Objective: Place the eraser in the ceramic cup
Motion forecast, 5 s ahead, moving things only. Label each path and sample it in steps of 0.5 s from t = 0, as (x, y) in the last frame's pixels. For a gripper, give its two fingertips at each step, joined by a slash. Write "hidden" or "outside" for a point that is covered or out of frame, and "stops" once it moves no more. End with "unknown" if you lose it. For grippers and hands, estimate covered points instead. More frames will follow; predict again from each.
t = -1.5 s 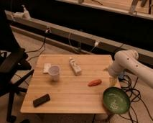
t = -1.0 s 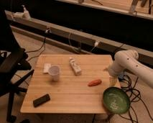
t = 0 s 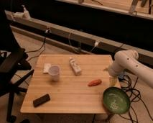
robot's right gripper: (111, 87)/(105, 72) (110, 86)/(107, 76) (111, 84)/(106, 73) (103, 81)/(97, 68) (88, 79)/(82, 68) (82, 78)/(78, 70) (83, 78)/(79, 70) (81, 82)/(76, 73) (77, 87)/(69, 74) (63, 96)/(54, 85) (61, 95)/(55, 87)

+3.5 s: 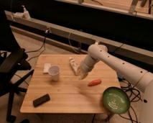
robot's right gripper: (81, 82)/(76, 73) (77, 87)/(69, 74) (63, 96)/(54, 85) (61, 95)/(55, 87) (56, 96)/(50, 89) (58, 99)/(48, 86) (55, 103)/(46, 90) (51, 101)/(46, 93) (52, 102)/(45, 91) (51, 104)/(43, 91) (46, 102)/(41, 94)

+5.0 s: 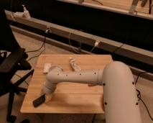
black rectangular eraser: (41, 101) (42, 98) (43, 95) (44, 92) (45, 89) (46, 86) (48, 83) (49, 80) (50, 77) (51, 74) (52, 72)
robot's right gripper: (46, 102)/(41, 94) (48, 103)/(44, 95) (48, 100)/(44, 91) (52, 99)/(48, 91) (51, 94)/(50, 92) (53, 86)/(53, 85) (53, 87)/(51, 81) (53, 86)/(51, 80) (51, 87)/(49, 82) (46, 83)/(46, 82) (57, 72)/(56, 71)

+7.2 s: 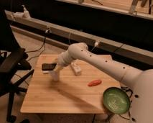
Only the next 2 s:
black rectangular eraser: (50, 67) (50, 67) (51, 66) (52, 66) (53, 68)
robot's right gripper: (55, 70)/(54, 65) (55, 70)/(55, 64) (56, 70)/(56, 63) (57, 73)/(57, 59) (57, 73)/(57, 60)

